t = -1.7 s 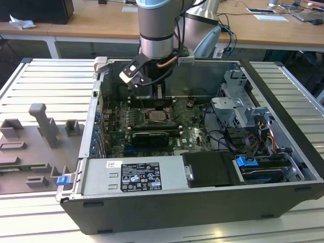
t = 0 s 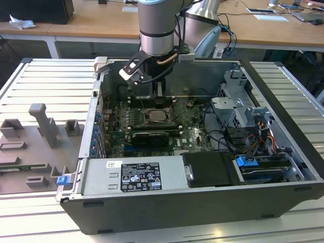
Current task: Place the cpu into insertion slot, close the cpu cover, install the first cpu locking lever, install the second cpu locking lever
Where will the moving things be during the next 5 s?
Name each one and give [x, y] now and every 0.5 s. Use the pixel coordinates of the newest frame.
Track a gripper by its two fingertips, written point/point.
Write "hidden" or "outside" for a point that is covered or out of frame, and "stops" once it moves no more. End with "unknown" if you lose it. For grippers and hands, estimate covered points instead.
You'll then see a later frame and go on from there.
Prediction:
gripper: [159, 109]/[159, 108] [159, 109]/[159, 107] [159, 108]/[159, 106] [160, 106]/[159, 104] [162, 106]/[162, 104] [162, 106]/[162, 104] [163, 104]/[163, 103] [166, 103]/[166, 102] [172, 103]/[172, 101] stops

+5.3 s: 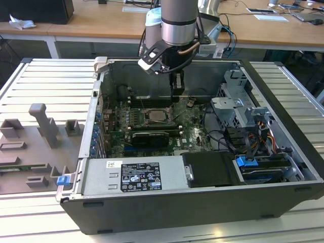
gripper: [175, 102]/[175, 101] [176, 102]/[175, 101] [177, 102]/[177, 101] [181, 102]/[181, 101] [187, 102]/[186, 101] [190, 103]/[189, 101] [191, 104]/[191, 102] [191, 106]/[190, 104] [190, 107]/[190, 105] [186, 107]/[186, 105] [184, 107]/[184, 105]

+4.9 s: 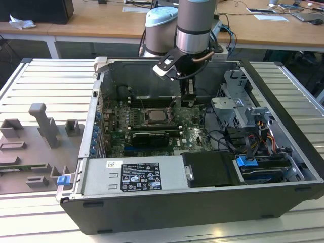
metal cpu socket cover: [175, 109] [175, 109] [174, 109] [173, 109] [173, 109] [173, 109] [172, 108] [171, 108] [170, 108] stops
gripper: [185, 107]/[184, 105] [184, 107]/[183, 105] [183, 107]/[183, 105] [182, 107]/[182, 105] [182, 107]/[181, 105] [181, 107]/[181, 105] [181, 107]/[181, 105] [180, 107]/[180, 105] [179, 107]/[179, 105] [177, 107]/[177, 105] [174, 107]/[174, 106]

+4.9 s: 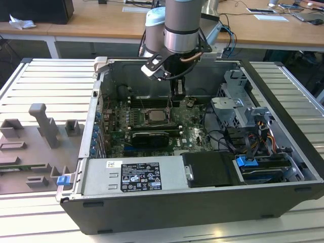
metal cpu socket cover: [169, 108] [165, 109] [161, 112] [158, 115] stops
gripper: [175, 107]/[174, 106] [172, 109]/[172, 107] [169, 110]/[168, 109] [162, 111]/[162, 109] [159, 111]/[159, 109] [159, 111]/[159, 109] [159, 111]/[159, 109] [159, 110]/[159, 109] [159, 110]/[159, 108] [159, 108]/[159, 107] [159, 106]/[159, 105]

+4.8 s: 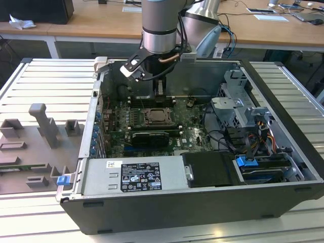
gripper: [159, 108]/[159, 106] [159, 104]/[159, 102] [160, 101]/[159, 99] stops

